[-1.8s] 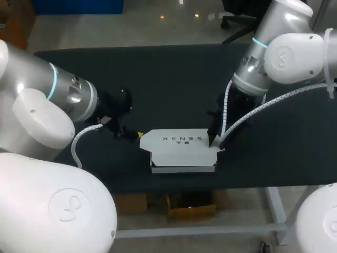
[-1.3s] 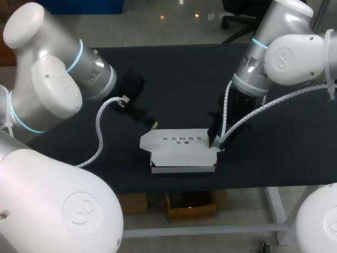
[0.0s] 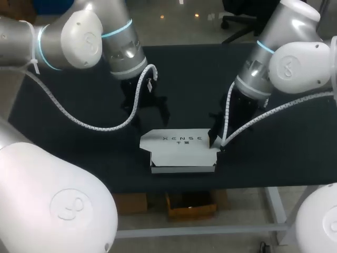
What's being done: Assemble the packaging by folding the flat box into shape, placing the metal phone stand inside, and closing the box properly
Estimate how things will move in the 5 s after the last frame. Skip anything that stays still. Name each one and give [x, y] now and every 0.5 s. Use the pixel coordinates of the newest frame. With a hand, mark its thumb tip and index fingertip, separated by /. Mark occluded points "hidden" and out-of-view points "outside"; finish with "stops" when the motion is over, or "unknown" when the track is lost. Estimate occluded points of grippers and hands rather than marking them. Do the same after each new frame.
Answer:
human hand: outside outside outside outside outside outside outside outside [34, 41]/[34, 46] [42, 42]/[43, 47] [61, 34]/[52, 39]
robot's left gripper: [153, 124] [153, 132] [151, 138] [155, 143] [153, 145] [152, 148] stops

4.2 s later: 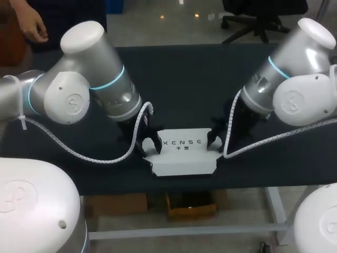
human hand: [46, 36]/[46, 41] [40, 47]/[41, 51] [75, 26]/[60, 30] [107, 19]/[87, 25] [99, 26]/[93, 38] [96, 35]/[87, 47] [90, 43]/[80, 56] [77, 35]/[56, 41] [63, 38]/[48, 42] [56, 43]/[50, 47] [71, 41]/[64, 44]

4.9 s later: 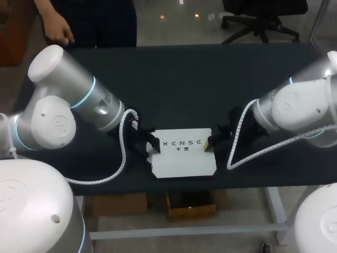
human hand: [73, 41]/[67, 44] [60, 43]/[54, 46] [46, 45]/[41, 48] [33, 44]/[27, 48] [28, 30]/[23, 33] [33, 20]/[28, 24] [35, 19]/[29, 23] [33, 20]/[27, 23] [35, 21]/[29, 24] [37, 23]/[32, 26] [33, 24]/[28, 27]

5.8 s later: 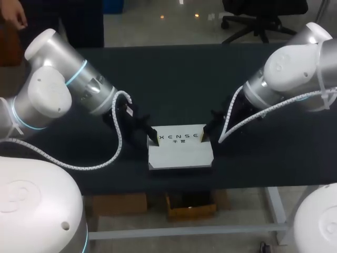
robot's left gripper: [151, 144] [150, 144] [150, 142] [150, 141] [148, 139] [144, 139] [150, 138] [146, 136] [150, 138] [150, 136] [148, 135]
robot's right gripper: [210, 142] [209, 142] [209, 141] [208, 139] [208, 137] stops

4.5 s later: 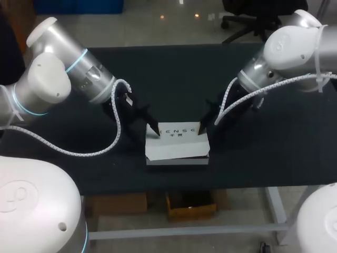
robot's left gripper: [150, 136] [148, 135] [143, 136] [144, 136] [147, 137] [148, 135] [147, 133] [147, 132] stops

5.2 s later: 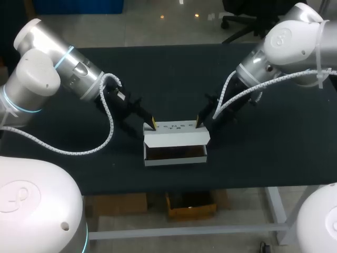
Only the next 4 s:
robot's left gripper: [147, 130] [147, 130] [147, 129] [147, 129] [148, 128] [147, 127] [147, 126] [147, 125] [148, 123]
robot's right gripper: [204, 129] [204, 128] [204, 129] [205, 129] [205, 128] [205, 125] [205, 125] [204, 123] [201, 122]

